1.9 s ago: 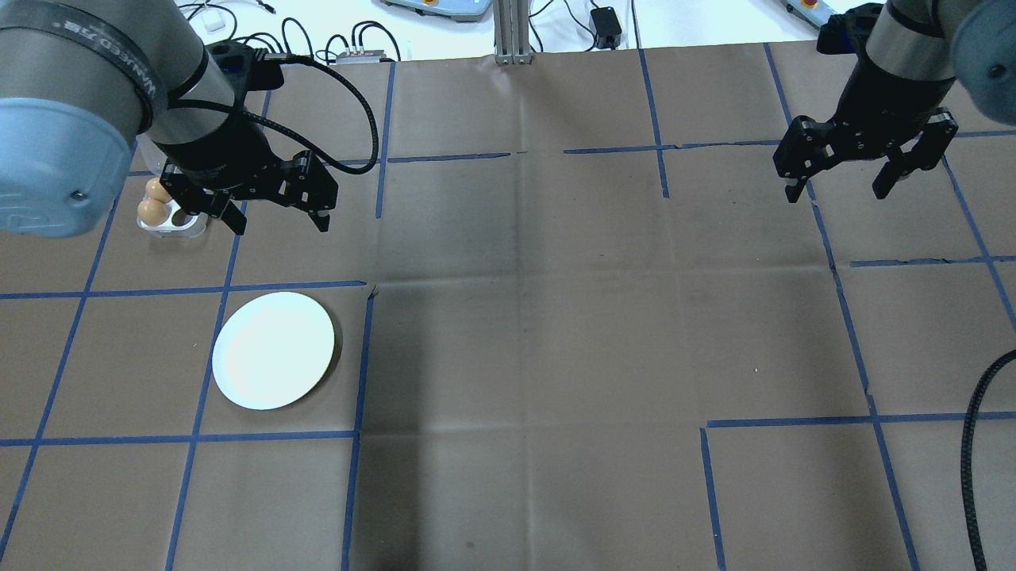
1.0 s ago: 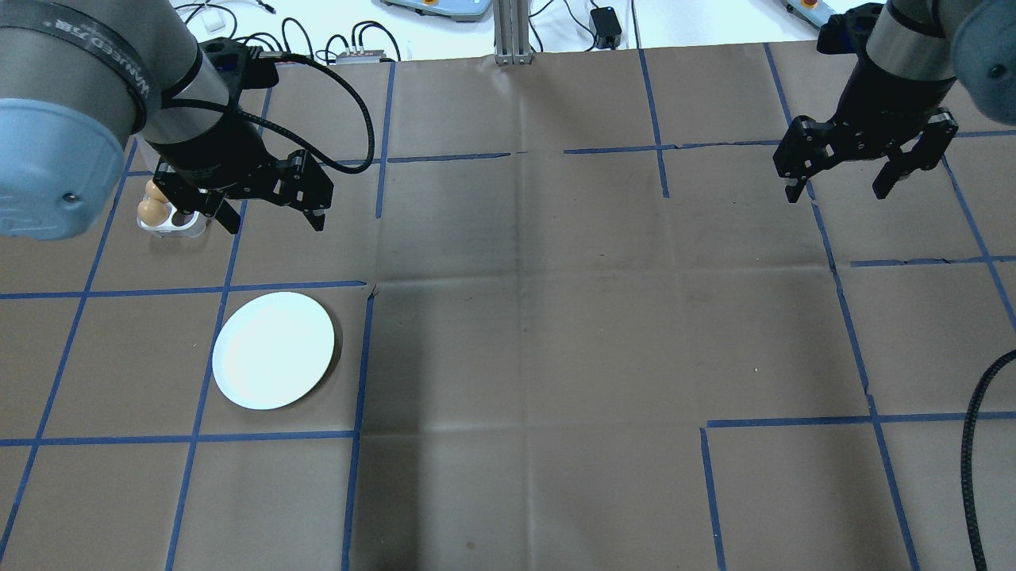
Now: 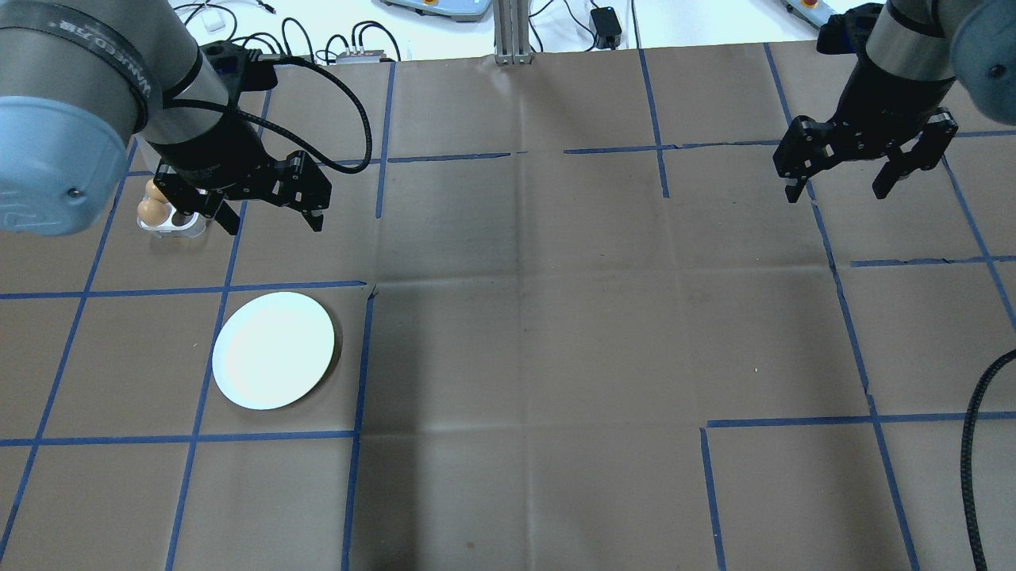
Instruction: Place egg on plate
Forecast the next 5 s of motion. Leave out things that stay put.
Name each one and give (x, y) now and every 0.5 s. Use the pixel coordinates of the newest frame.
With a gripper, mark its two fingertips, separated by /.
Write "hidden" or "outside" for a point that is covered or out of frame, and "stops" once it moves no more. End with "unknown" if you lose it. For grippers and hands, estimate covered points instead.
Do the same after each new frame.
robot's left gripper: (237, 228)/(314, 225) (162, 246)/(236, 230) (113, 260)/(179, 238) (108, 248)/(165, 237) (103, 235)/(156, 233) (105, 224)/(157, 223) (108, 214)/(160, 214) (123, 211)/(170, 211) (134, 216)/(169, 216) (147, 217)/(160, 217) (150, 216)/(150, 216)

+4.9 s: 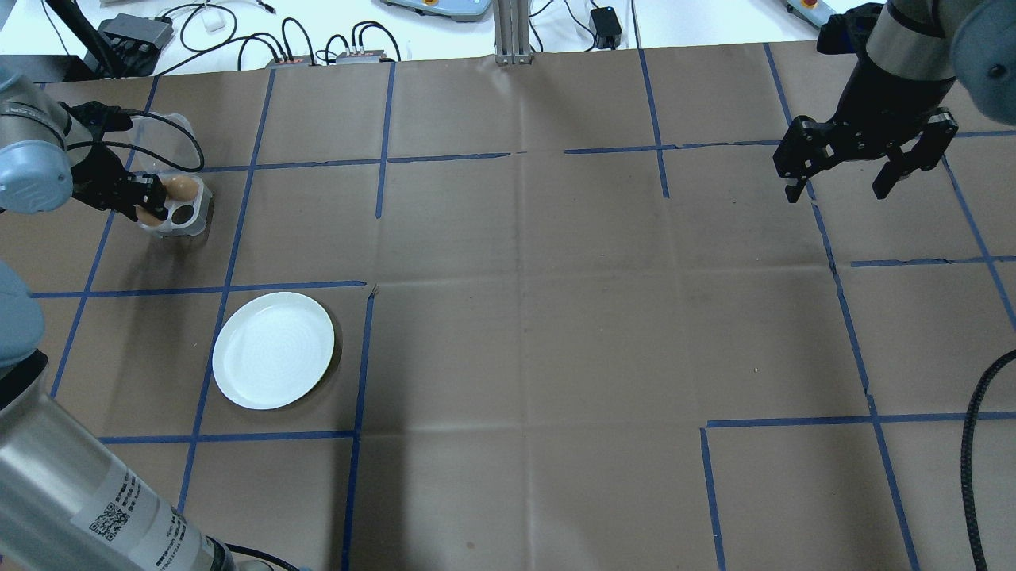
brown egg: (149, 213) (146, 211) (176, 215) (240, 278) (262, 318) (268, 325) (267, 312) stops
robot's left gripper: (151, 217)/(152, 216) (144, 213)/(144, 213) (178, 218)/(178, 218) (242, 282)/(242, 282) (232, 330)/(282, 324) (213, 306)/(271, 299) (155, 220)/(209, 224) (135, 181)/(170, 206) (137, 172)/(153, 209) (138, 158)/(149, 199) (147, 163)/(153, 204)

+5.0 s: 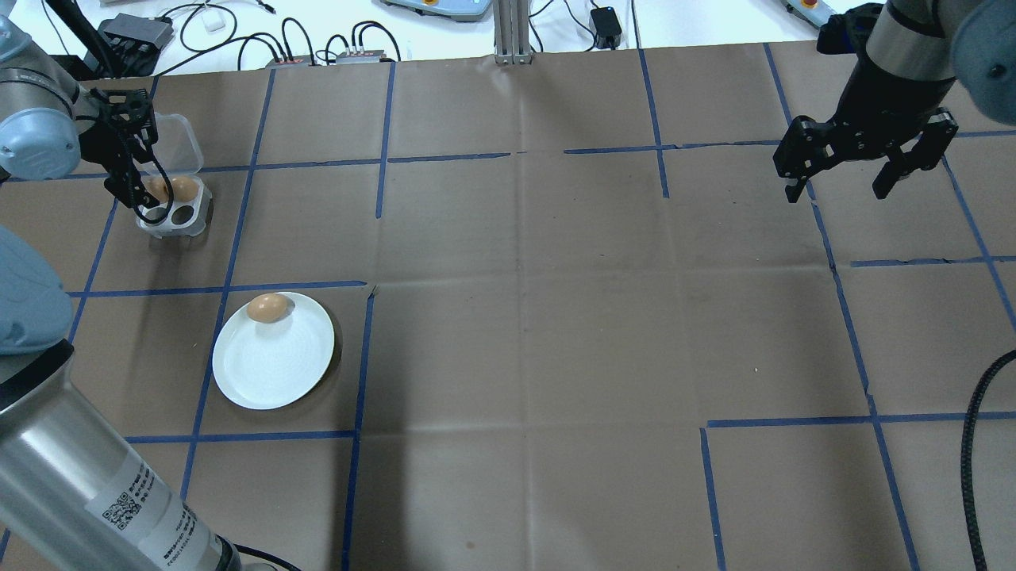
brown egg: (157, 189) (157, 189) (157, 189) (160, 189) (159, 190) (157, 183) (157, 178) (196, 218) (245, 297) (274, 331) (297, 351)
robot's left gripper: (147, 163)/(153, 204) (153, 172)/(157, 211) (155, 176)/(158, 213) (162, 183)/(164, 207) (162, 196)/(162, 196) (152, 188)/(152, 188) (159, 181)/(159, 181) (202, 226)/(202, 227) (250, 296)/(255, 299) (252, 324)/(287, 339) (232, 304)/(276, 320)

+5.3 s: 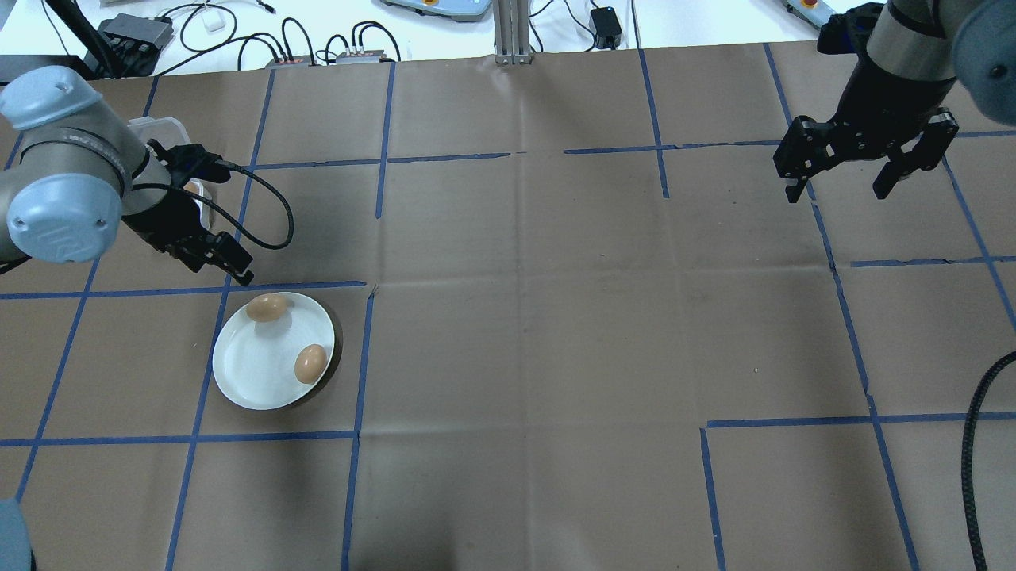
brown egg: (184, 192) (184, 192) (184, 192) (184, 192) (184, 192) (184, 192) (181, 190) (179, 188) (169, 185) (212, 233) (252, 310)
robot's left gripper: (199, 266)/(245, 279) (156, 218)/(208, 215) (145, 208)/(197, 187) (139, 193)/(191, 178) (159, 197)/(205, 183) (171, 198)/(201, 190) (180, 192)/(190, 190) (179, 187)/(184, 185) (167, 181)/(171, 180) (211, 234)/(215, 233) (257, 318)/(262, 316)

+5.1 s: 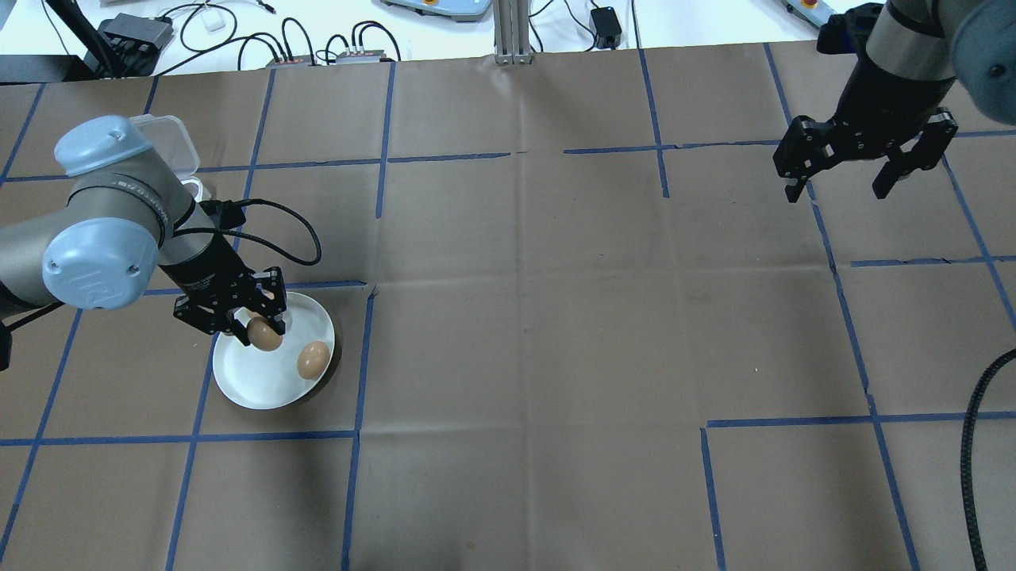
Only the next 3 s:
brown egg: (264, 333) (266, 345) (282, 339) stops
robot's left gripper: (258, 337)/(271, 333) (229, 350)/(288, 333) (215, 328)/(275, 315) (202, 244)/(263, 240) (249, 183)/(316, 177) (289, 183)/(359, 178) (289, 182)/(360, 177)

